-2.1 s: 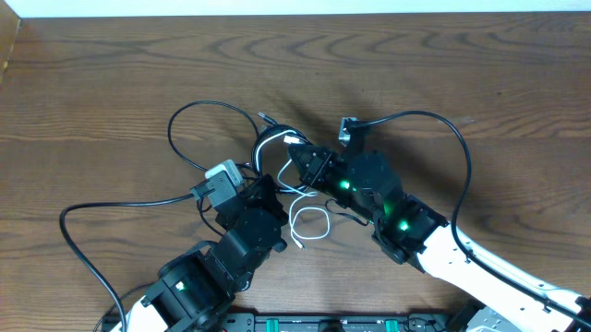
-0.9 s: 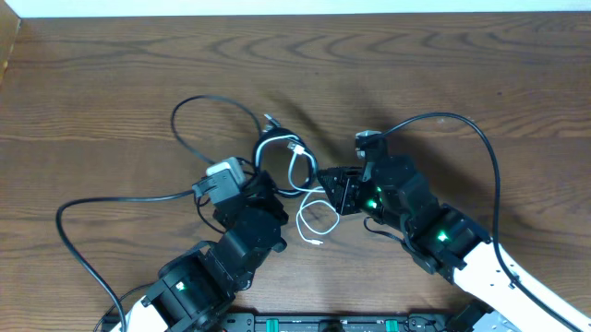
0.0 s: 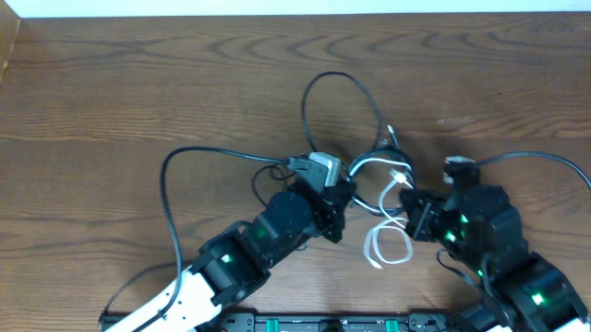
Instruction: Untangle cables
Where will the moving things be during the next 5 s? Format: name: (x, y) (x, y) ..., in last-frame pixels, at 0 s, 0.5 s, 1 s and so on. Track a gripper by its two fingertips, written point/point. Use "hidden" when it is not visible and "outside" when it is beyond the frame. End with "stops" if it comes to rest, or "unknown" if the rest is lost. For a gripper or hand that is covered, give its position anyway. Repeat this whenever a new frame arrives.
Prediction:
white cable: (385, 212) (404, 219) (393, 219) (380, 219) (366, 219) (358, 208) (364, 213) (366, 218) (359, 214) (355, 215) (352, 221)
coiled black cable: (368, 155) (401, 177) (384, 173) (371, 173) (362, 171) (356, 162) (362, 170) (368, 175) (369, 171) (367, 171) (363, 174)
long thin black cable: (270, 207) (273, 208) (275, 207) (275, 206) (275, 203) (273, 201) (278, 202) (283, 204) stops
robot's left gripper: (353, 184)/(354, 185) (330, 164)/(332, 164) (316, 161)/(346, 172) (330, 177)/(360, 188) (350, 177)/(354, 178) (337, 166)/(339, 166) (350, 165)/(352, 166) (357, 183)/(358, 183) (358, 181)/(359, 181) (341, 164)/(342, 164) (353, 191)/(353, 191)
robot's right gripper: (407, 194)/(407, 194) (433, 201)/(433, 201) (417, 195)/(417, 195) (404, 196)/(404, 196) (393, 203)/(393, 203) (411, 208)/(411, 208) (414, 203)/(419, 204) (375, 188)/(379, 187) (357, 205)/(360, 202) (402, 198)/(411, 193) (394, 213)/(402, 209)

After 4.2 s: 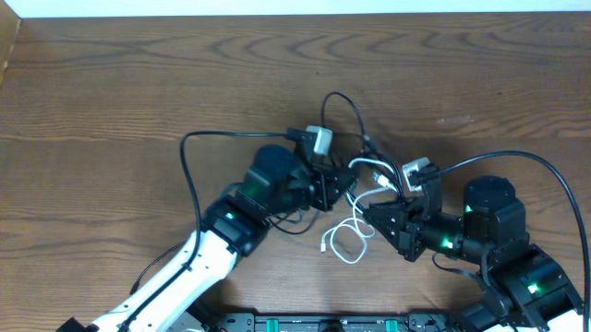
white cable: (356, 212) (354, 218) (352, 223) (349, 229) (345, 221) (349, 229) (346, 223) (343, 219) (344, 216) (348, 211) (349, 195)
coiled black cable: (369, 169) (365, 172) (361, 176) (357, 179) (356, 179) (356, 178) (356, 176) (353, 174) (356, 172) (360, 169) (357, 155)
robot's left gripper: (357, 173)/(358, 173) (351, 180)/(352, 181) (353, 191)/(353, 192) (353, 183)/(354, 183) (353, 182)/(354, 183) (353, 182)/(354, 183) (353, 181)/(354, 182) (353, 177)/(354, 178) (353, 177)/(354, 178) (353, 173)/(353, 174) (349, 158)/(349, 159)
robot's right gripper: (366, 213)/(370, 210) (412, 196)/(423, 192) (386, 234)/(392, 229) (380, 239)/(384, 233) (375, 236)/(377, 231) (373, 230)/(375, 225) (368, 217)/(369, 215) (359, 207)/(359, 206) (379, 192)/(379, 192) (427, 194)/(430, 194) (395, 197)/(401, 194)

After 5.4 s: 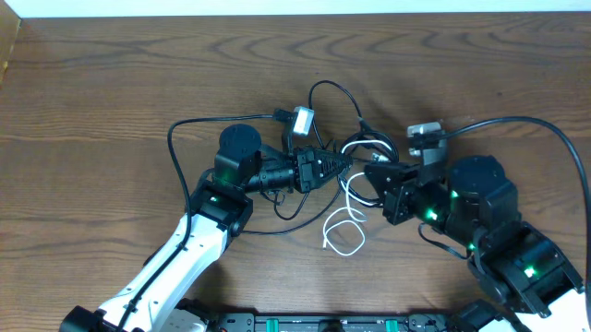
white cable: (355, 199) (356, 206) (353, 215) (347, 226) (342, 238) stops
coiled black cable: (361, 158) (365, 165) (365, 173) (361, 182) (359, 192) stops
robot's left gripper: (351, 160)/(352, 161) (353, 168)/(354, 168) (354, 168)/(354, 169) (354, 169)/(354, 170) (357, 190)/(357, 191) stops
robot's right gripper: (367, 168)/(372, 167) (411, 140)/(435, 142) (382, 179)/(401, 173) (377, 219)/(393, 211) (398, 236)/(416, 225) (385, 234)/(404, 227) (378, 239)/(395, 231) (365, 220)/(381, 215) (365, 223)/(384, 217) (380, 238)/(400, 230) (373, 226)/(394, 218)

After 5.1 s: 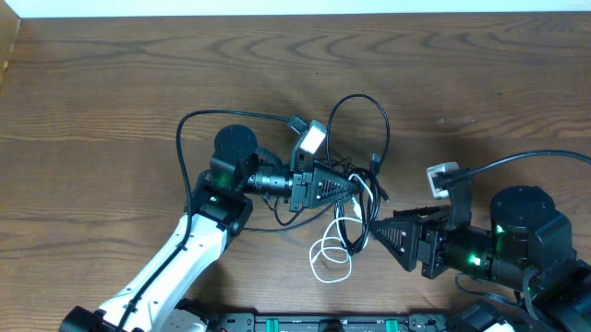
white cable: (340, 235) (338, 235) (333, 234) (340, 228) (377, 244) (407, 229) (406, 223) (383, 227) stops
coiled black cable: (358, 189) (356, 188) (352, 184) (361, 191) (375, 196) (406, 181) (398, 179) (392, 185) stops
long thin black cable: (287, 209) (287, 209) (287, 209) (287, 209) (292, 209) (300, 205) (300, 202) stops
robot's left gripper: (357, 189)/(358, 190) (357, 189)/(358, 190) (357, 188)/(358, 189) (357, 187)/(358, 188) (361, 193)/(361, 194) (358, 193)/(358, 194) (351, 178)/(353, 191) (348, 183)/(352, 193) (362, 179)/(375, 186) (362, 168)/(375, 164) (383, 198)/(394, 193)
robot's right gripper: (372, 226)/(392, 218) (366, 222)/(385, 216) (354, 210)/(372, 206) (373, 206)/(396, 206) (417, 205)/(446, 209) (469, 189)/(507, 206) (436, 193)/(436, 193) (408, 188)/(408, 188) (403, 185)/(403, 185) stops

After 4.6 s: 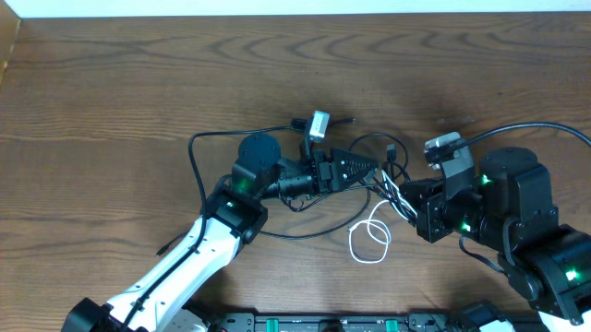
white cable: (381, 221) (381, 224) (381, 226) (383, 226) (385, 226) (386, 227) (386, 228) (386, 229) (380, 232) stops
coiled black cable: (392, 183) (393, 183) (395, 184) (400, 189) (402, 193) (401, 196) (402, 195) (404, 192) (396, 200) (389, 208) (392, 212)
long thin black cable: (302, 199) (305, 201) (307, 203) (310, 203) (313, 203) (315, 204) (315, 206) (316, 205) (313, 207) stops
robot's left gripper: (366, 170)/(378, 166) (384, 198)/(395, 193) (388, 190)/(398, 187) (377, 181)/(381, 179) (365, 163)/(375, 160) (379, 175)/(385, 172) (392, 193)/(399, 187) (401, 194)/(410, 186) (387, 177)/(390, 176) (380, 170)/(387, 168) (347, 154)/(372, 169)
robot's right gripper: (403, 188)/(403, 188) (403, 186)/(403, 186) (401, 187)/(401, 187) (403, 192)/(403, 192) (408, 202)/(408, 202) (410, 200)/(410, 200) (412, 199)/(412, 199) (408, 201)/(408, 201) (397, 210)/(397, 210) stops

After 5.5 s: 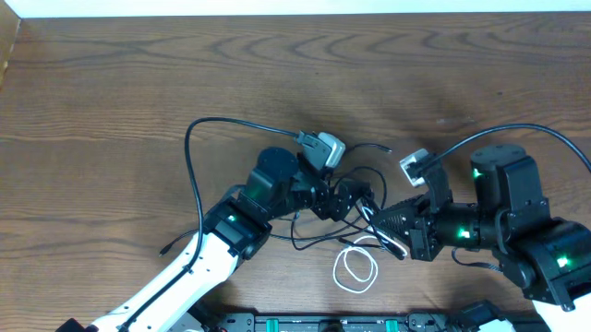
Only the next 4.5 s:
white cable: (367, 252) (366, 247) (364, 248) (363, 250) (361, 251) (362, 248) (362, 246) (357, 243) (346, 230) (340, 205)
coiled black cable: (379, 219) (380, 215) (376, 216) (375, 216) (377, 216) (383, 213) (382, 212) (375, 208) (359, 187) (342, 166)
long thin black cable: (309, 213) (308, 211) (308, 212) (308, 213) (307, 213) (307, 212) (305, 212) (301, 212) (293, 205) (284, 196)
robot's left gripper: (342, 163)/(369, 187) (329, 153)/(357, 182) (334, 163)/(359, 195) (341, 169)/(362, 204) (355, 168)/(373, 197) (365, 159)/(382, 187) (364, 165)/(381, 195) (370, 166)/(383, 190) (360, 162)/(361, 163) (316, 148)/(317, 148)
robot's right gripper: (376, 219)/(376, 219) (379, 207)/(379, 207) (373, 212)/(373, 212) (372, 210)/(372, 210) (371, 216)/(371, 216) (372, 220)/(372, 220) (373, 210)/(373, 210) (367, 216)/(367, 216) (370, 207)/(370, 207) (420, 196)/(427, 198)

